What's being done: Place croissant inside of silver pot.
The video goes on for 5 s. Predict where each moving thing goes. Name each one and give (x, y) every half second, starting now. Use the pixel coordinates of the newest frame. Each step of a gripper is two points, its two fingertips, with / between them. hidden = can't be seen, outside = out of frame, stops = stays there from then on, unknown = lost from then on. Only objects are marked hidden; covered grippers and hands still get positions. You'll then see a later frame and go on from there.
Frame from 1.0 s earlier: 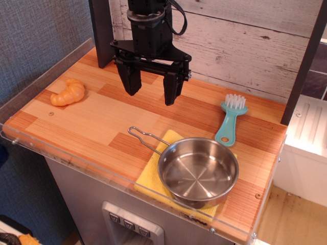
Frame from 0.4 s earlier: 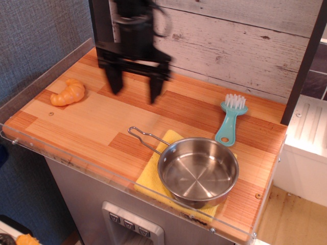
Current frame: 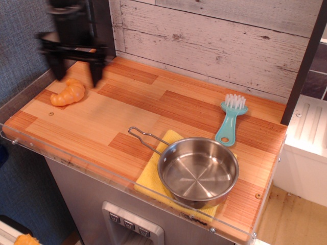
orange toy croissant: (69, 93) (69, 93) (69, 93) (69, 93) (68, 94) (67, 83) (107, 73) (172, 125) (217, 171) (213, 177) (205, 167)
black robot gripper: (60, 80)/(95, 86) (41, 82)/(72, 88) (48, 81)/(77, 87) (56, 90)/(84, 96) (60, 93)/(83, 100) (59, 82)/(84, 88) (99, 73)/(126, 80) (163, 124)/(193, 134) (205, 169)/(242, 182) (200, 176)/(237, 188) (192, 166)/(228, 176)

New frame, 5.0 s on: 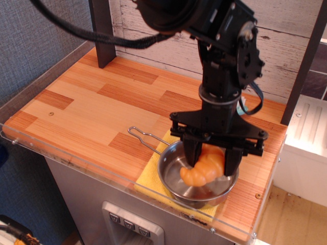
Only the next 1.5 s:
orange toy croissant: (205, 167) (203, 181) stops
black robot gripper: (192, 166)/(228, 176) (178, 159)/(223, 171) (154, 132)/(196, 143) (130, 105)/(169, 116)

